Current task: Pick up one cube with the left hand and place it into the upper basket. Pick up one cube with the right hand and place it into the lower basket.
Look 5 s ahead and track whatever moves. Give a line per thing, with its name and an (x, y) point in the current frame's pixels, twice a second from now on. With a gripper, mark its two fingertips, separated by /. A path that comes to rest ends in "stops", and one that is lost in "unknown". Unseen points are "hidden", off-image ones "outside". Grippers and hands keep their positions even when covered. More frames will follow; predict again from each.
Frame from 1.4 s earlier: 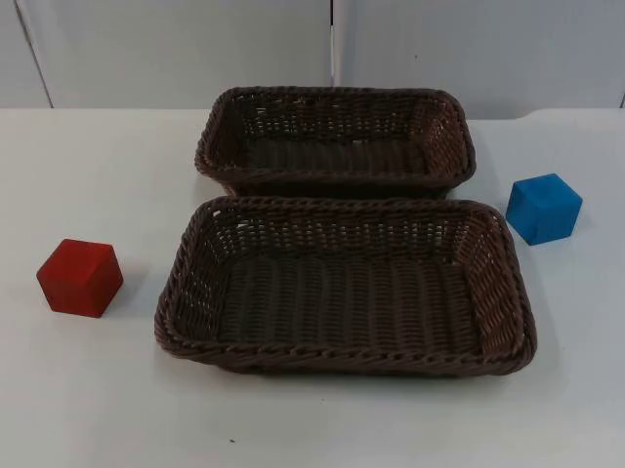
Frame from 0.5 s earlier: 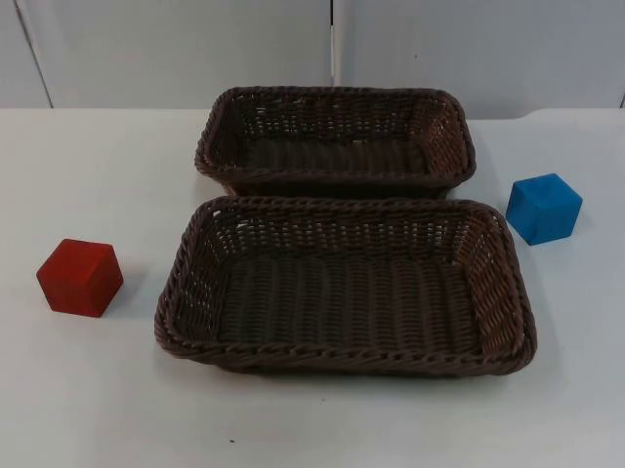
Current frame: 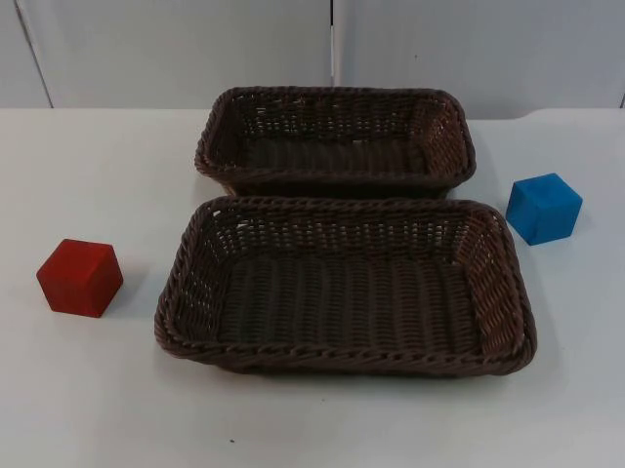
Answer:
red cube: (80, 278) (80, 278) (80, 278) (80, 278) (80, 278) (80, 278) (80, 278) (80, 278) (80, 278) (78, 264) (74, 241)
robot's left gripper: outside outside outside outside outside outside/(20, 126) outside/(54, 176) outside/(92, 214) (24, 255)/(112, 258) (36, 283)/(120, 286) (56, 289)/(101, 291)

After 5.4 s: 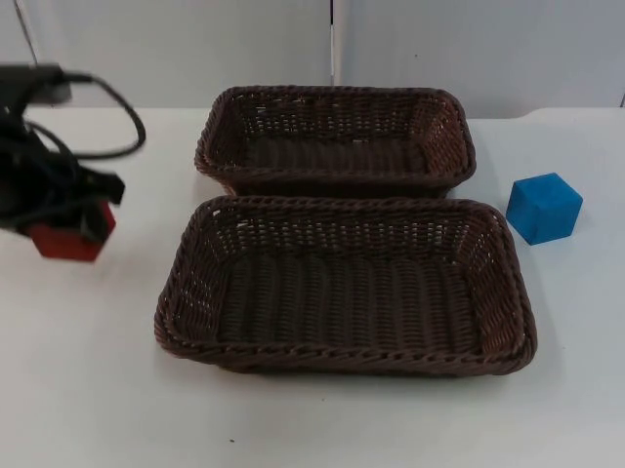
red cube: (71, 222) (58, 158) (52, 123) (91, 64) (162, 24) (228, 23) (264, 51) (294, 79) (302, 106) (309, 134) (311, 145)
robot's left gripper: (46, 234)/(94, 236) (15, 132)/(70, 131) (19, 140)/(72, 139) (44, 73)/(97, 73) (164, 28)/(210, 31) (209, 15)/(251, 16) (235, 21)/(274, 22) (281, 77)/(318, 79) (291, 137)/(325, 140) (292, 150)/(326, 154) (285, 112)/(346, 113)

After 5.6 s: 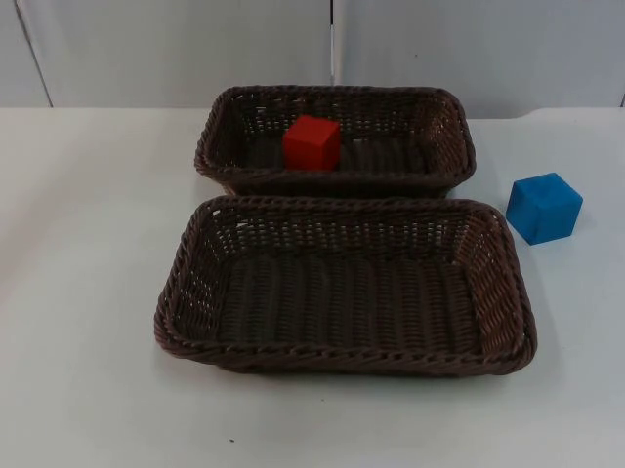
robot's left gripper: outside outside outside outside outside outside outside/(110, 57) outside/(53, 44) outside/(53, 45) outside/(53, 59) outside/(53, 60)

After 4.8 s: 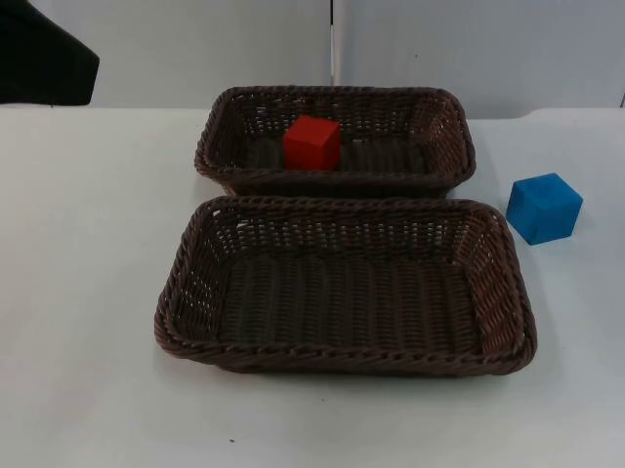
blue cube: (544, 209) (544, 209) (544, 209) (544, 209) (544, 209) (544, 209) (546, 207) (559, 199) (555, 162) (552, 125) (549, 89)
robot's right gripper: outside outside outside (607, 179)/outside (555, 195)/outside (508, 200)/(575, 183) (499, 217)/(564, 202) (525, 211)/(560, 203) (567, 79)/(609, 71) (571, 78)/(614, 70) (514, 98)/(555, 88)

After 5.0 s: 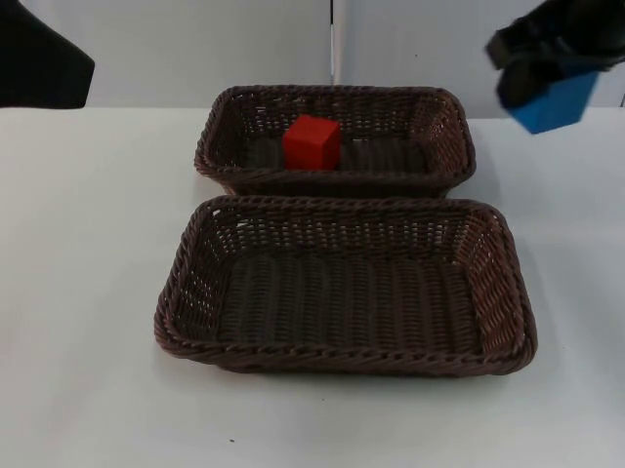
blue cube: (549, 89) (476, 112) (402, 135) (380, 132) (372, 204) (370, 246) (369, 276) (369, 288) stops
robot's right gripper: (514, 98)/(555, 88) (386, 135)/(425, 117) (347, 151)/(386, 129) (339, 139)/(378, 117) (334, 211)/(370, 188) (332, 263)/(366, 240) (333, 287)/(366, 263) (335, 302)/(369, 276) (323, 224)/(371, 194) (337, 22)/outside (344, 18)/outside

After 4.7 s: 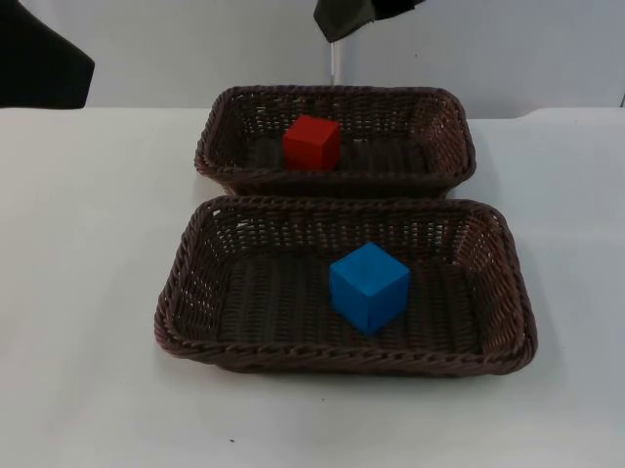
robot's left gripper: outside/(48, 64) outside/(41, 59) outside outside outside outside outside outside stops
robot's right gripper: (341, 21)/outside outside (462, 14)/outside (586, 63)/outside outside outside outside outside outside outside outside

